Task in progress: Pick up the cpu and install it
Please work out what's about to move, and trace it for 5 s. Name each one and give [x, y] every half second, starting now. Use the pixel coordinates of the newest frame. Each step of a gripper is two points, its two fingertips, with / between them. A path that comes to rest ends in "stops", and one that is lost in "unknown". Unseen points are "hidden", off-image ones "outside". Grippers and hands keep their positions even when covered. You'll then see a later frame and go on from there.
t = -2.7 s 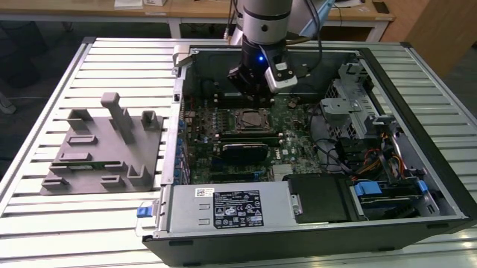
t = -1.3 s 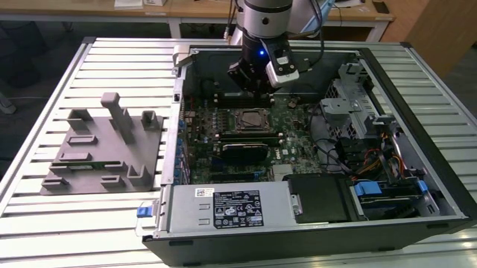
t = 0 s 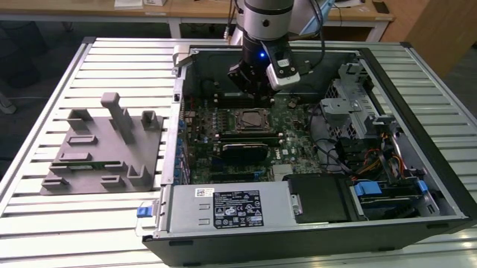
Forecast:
gripper: [257, 105]/[257, 105] [257, 106]/[257, 106] [257, 107]/[257, 107] [258, 108]/[257, 108] [257, 109]/[257, 109] [257, 111]/[256, 111] [256, 114]/[256, 114] [256, 116]/[256, 116] [256, 118]/[256, 118] stops

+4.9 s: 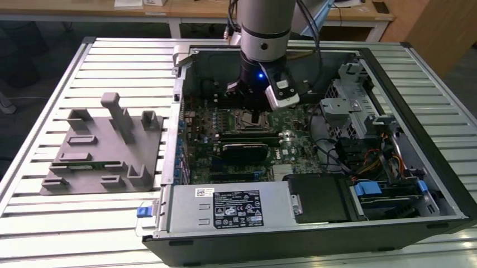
gripper: [255, 120]/[255, 120] [254, 121]/[254, 121] [254, 122]/[253, 122] [252, 123]/[252, 123] [251, 124]/[250, 124] [248, 125]/[248, 125] [246, 125]/[246, 125] [244, 126]/[244, 126] stops

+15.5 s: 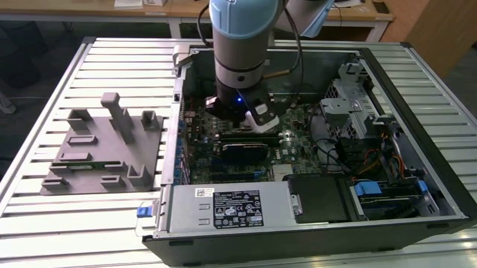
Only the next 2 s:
gripper: [236, 124]/[236, 124] [242, 124]/[242, 124] [248, 123]/[247, 123] [250, 120]/[250, 120] [253, 118]/[252, 118]

